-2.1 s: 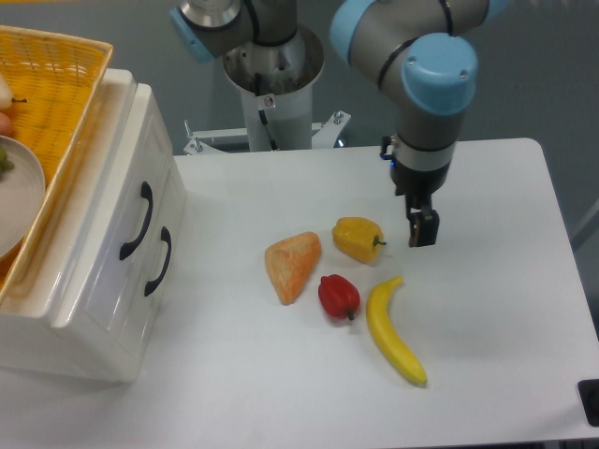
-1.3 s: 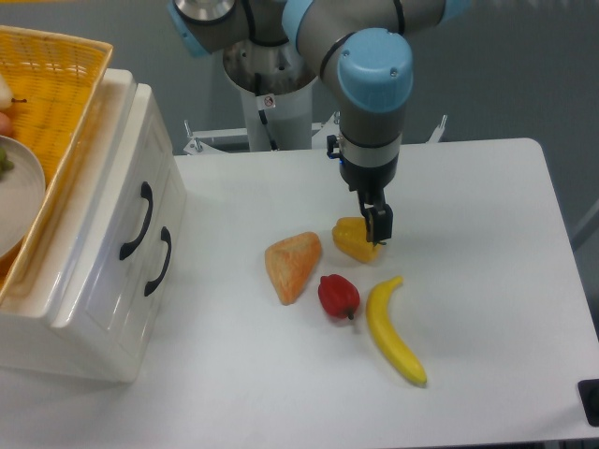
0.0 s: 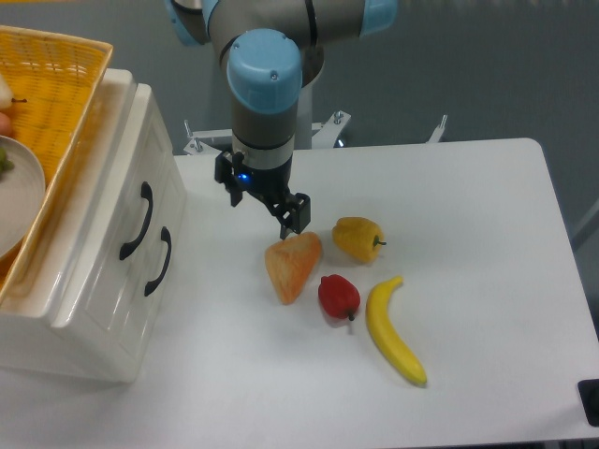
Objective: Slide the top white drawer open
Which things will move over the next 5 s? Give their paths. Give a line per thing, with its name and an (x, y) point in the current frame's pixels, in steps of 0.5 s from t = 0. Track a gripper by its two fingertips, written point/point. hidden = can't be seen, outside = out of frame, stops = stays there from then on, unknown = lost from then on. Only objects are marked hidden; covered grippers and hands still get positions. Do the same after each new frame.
gripper: (285, 233)/(239, 203) (246, 234)/(192, 212) (227, 242)/(172, 222) (205, 246)/(153, 224) (211, 240)/(157, 219) (202, 239)/(148, 218) (200, 240)/(147, 220) stops

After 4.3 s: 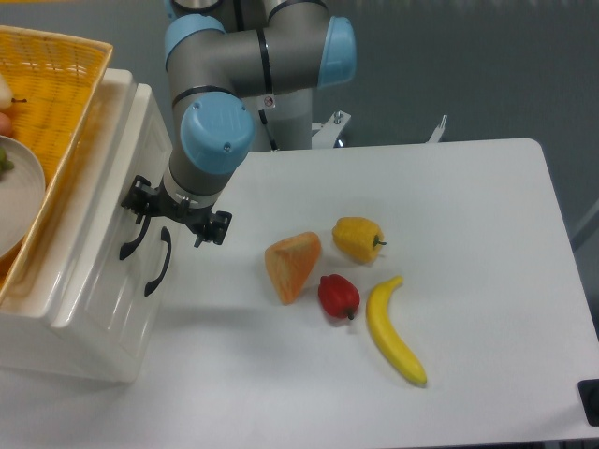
white drawer with black handle: (49, 215) (49, 215) (49, 215) (49, 215) (50, 215) (51, 215) (62, 215) (67, 216) (74, 217) (83, 218) (94, 219)
gripper: (196, 240)/(143, 219) (197, 241)/(144, 221) (197, 241)/(144, 220) (198, 243)/(145, 222) (198, 243)/(146, 222) (198, 243)/(146, 222) (212, 241)/(159, 222) (216, 242)/(164, 223) (223, 243)/(170, 225) (232, 245)/(179, 227) (242, 246)/(190, 227)

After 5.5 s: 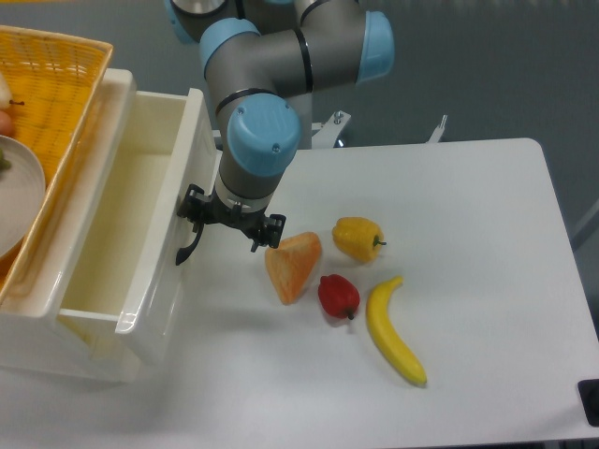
white drawer with black handle: (103, 219) (110, 219) (117, 219) (122, 220) (129, 221) (140, 220) (151, 219) (159, 218) (167, 217) (169, 217) (162, 219)
gripper: (254, 245)/(201, 227) (259, 246)/(206, 228) (266, 246)/(213, 228) (270, 248)/(217, 230) (277, 248)/(224, 231) (288, 250)/(236, 232) (297, 245)/(246, 225) (305, 245)/(254, 226) (313, 245)/(261, 225) (315, 245)/(264, 225) (303, 246)/(253, 225)

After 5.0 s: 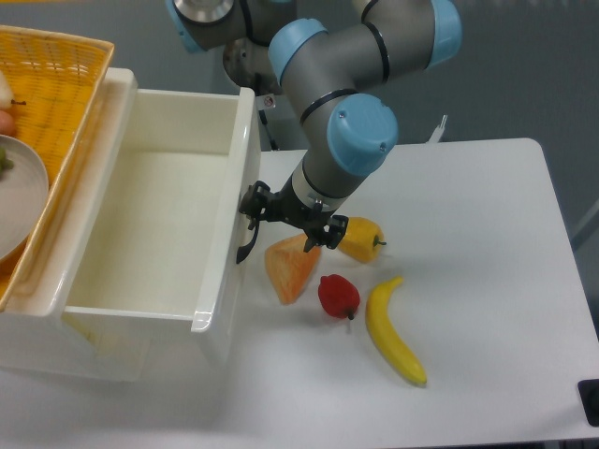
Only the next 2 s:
gripper: (303, 246)/(253, 225) (296, 246)/(246, 225) (314, 244)/(262, 224) (329, 251)/(280, 222) (339, 255)/(296, 219)

